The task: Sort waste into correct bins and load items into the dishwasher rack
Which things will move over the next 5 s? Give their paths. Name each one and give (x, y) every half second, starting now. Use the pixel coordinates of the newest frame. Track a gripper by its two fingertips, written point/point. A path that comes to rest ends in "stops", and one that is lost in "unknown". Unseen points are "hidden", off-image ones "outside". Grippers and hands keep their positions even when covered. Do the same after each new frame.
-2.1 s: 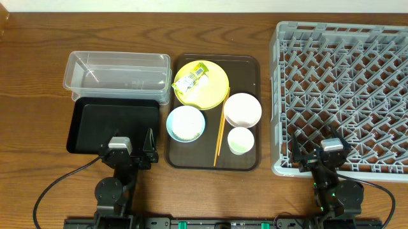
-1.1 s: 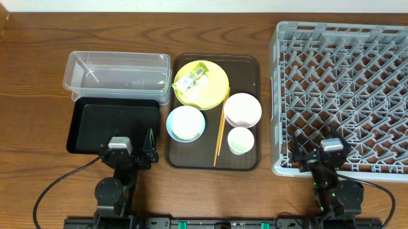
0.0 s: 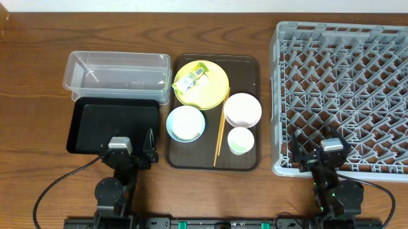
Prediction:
crumpled white napkin: (201, 81) (201, 81) (201, 81) (201, 81) (201, 81) (201, 81) hidden hidden hidden hidden (156, 76)
robot's left gripper: (118, 130)/(150, 130) (121, 134)/(151, 134) (126, 134)/(156, 134) (129, 131)/(159, 130) (146, 98)/(175, 101) (183, 74)/(207, 84) (195, 86)/(215, 95) (199, 89)/(212, 96) (205, 93)/(206, 93) (182, 66)/(182, 66) (134, 69)/(140, 65)
robot's right gripper: (294, 133)/(329, 128) (296, 132)/(331, 129) (301, 134)/(336, 132) (301, 125)/(336, 124) (299, 123)/(334, 122) stops

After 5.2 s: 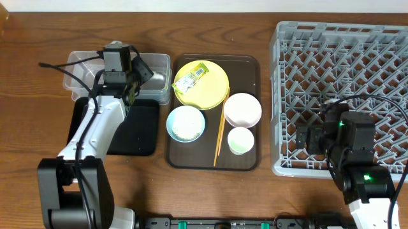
crumpled white napkin: (156, 76) (151, 75) (143, 76) (141, 76) (141, 76) (140, 76) hidden hidden hidden hidden (140, 76)
yellow-green snack wrapper: (190, 78) (190, 78) (190, 78) hidden hidden (181, 59) (173, 64) (162, 72) (152, 79) hidden (150, 77)
robot's left gripper: (134, 71)/(145, 63) (177, 65)/(196, 72) (191, 70)/(207, 82) (186, 78)/(202, 88) (193, 83)/(193, 83) (185, 70)/(185, 71) (146, 68)/(147, 67) (130, 72)/(139, 63) (128, 72)/(141, 61) (141, 74)/(156, 68) (179, 110)/(205, 113)

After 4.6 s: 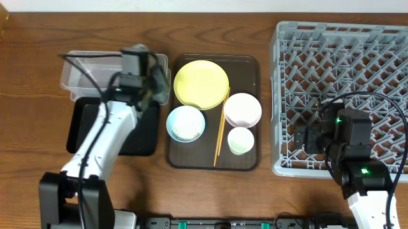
light blue bowl: (186, 124) (186, 124) (186, 124) (186, 123) (178, 122) (160, 121) (145, 120) (143, 116) (142, 113) (143, 112) (139, 112)
white rice: (186, 127) (186, 127) (186, 127) hidden hidden hidden (141, 125) (137, 130) stops
robot's left gripper: (150, 80)/(167, 76) (186, 111)/(211, 116) (199, 122)/(213, 126) (205, 127)/(210, 129) (204, 128)/(205, 128) (184, 121)/(185, 121) (155, 108)/(155, 108) (144, 101)/(144, 101) (140, 98)/(140, 98) (139, 97)/(138, 96) (133, 95)/(133, 95)

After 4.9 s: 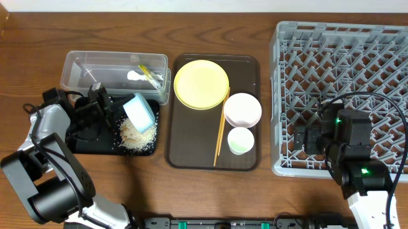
light blue bowl: (139, 113) (140, 110) (141, 107) (170, 120) (194, 128) (205, 130) stops
white cup: (240, 141) (240, 141) (240, 141) (240, 141) (240, 141) (240, 141) (240, 141) (240, 141) (237, 141) (229, 100) (232, 90)
robot's left gripper: (134, 96)/(133, 95) (132, 96)/(132, 95) (134, 93)/(133, 93) (187, 112)/(187, 111) (208, 122)/(211, 123) (204, 123)/(214, 126) (212, 126)/(224, 131) (223, 134)/(234, 140) (229, 137)/(229, 137) (218, 99)/(218, 99) (223, 90)/(223, 90)
robot's right gripper: (295, 127)/(329, 126) (295, 127)/(329, 126) (295, 127)/(329, 126) (295, 127)/(329, 126) (295, 127)/(329, 126) (295, 127)/(329, 126) (295, 127)/(329, 126) (295, 127)/(329, 126) (295, 127)/(329, 126) (286, 115)/(318, 111) (254, 125)/(268, 103)

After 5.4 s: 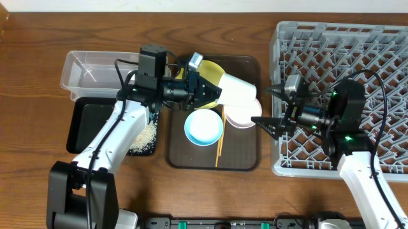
white cup: (237, 91) (245, 96) (249, 98) (249, 98) (249, 99) (250, 100) (260, 105) (297, 100) (328, 110) (341, 130) (333, 135)
robot's left gripper: (225, 94)/(225, 94) (236, 102)/(237, 101) (236, 102)/(237, 101) (237, 103)/(237, 102) (237, 103)/(237, 103) (234, 101)/(238, 97) (204, 106)/(213, 104) (166, 105)/(178, 103) (160, 104)/(172, 102) stops
robot's right gripper: (252, 118)/(264, 90) (245, 116)/(254, 88) (246, 114)/(254, 88) (244, 115)/(252, 89) (243, 113)/(249, 91) (244, 115)/(251, 97) (252, 113)/(263, 102) (285, 105)/(304, 100) (332, 118)/(353, 123) (333, 130)/(353, 136) (326, 134)/(346, 140)

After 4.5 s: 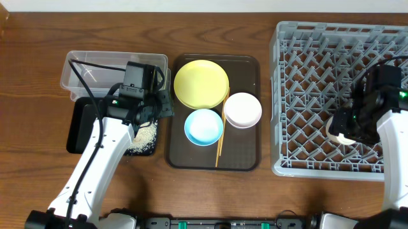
white cup: (341, 130) (333, 135) (329, 136) (329, 134) hidden hidden hidden (329, 134) stops
pale pink bowl: (242, 110) (242, 110) (242, 110) (242, 110) (242, 110) (241, 112) (247, 98) (259, 69) (277, 54) (297, 44) (317, 34)
robot's left gripper: (159, 104)/(172, 102) (159, 104)/(172, 102) (156, 106)/(175, 103) (138, 117)/(157, 111) (125, 121)/(146, 113) stops
robot's right gripper: (333, 130)/(353, 136) (327, 134)/(346, 139) (322, 129)/(349, 137) (291, 73)/(313, 72) (238, 88)/(256, 80) (245, 105)/(258, 99) (254, 103)/(254, 103) (278, 64)/(278, 64) (334, 21)/(334, 21) (329, 29)/(329, 29) (328, 31)/(328, 31)

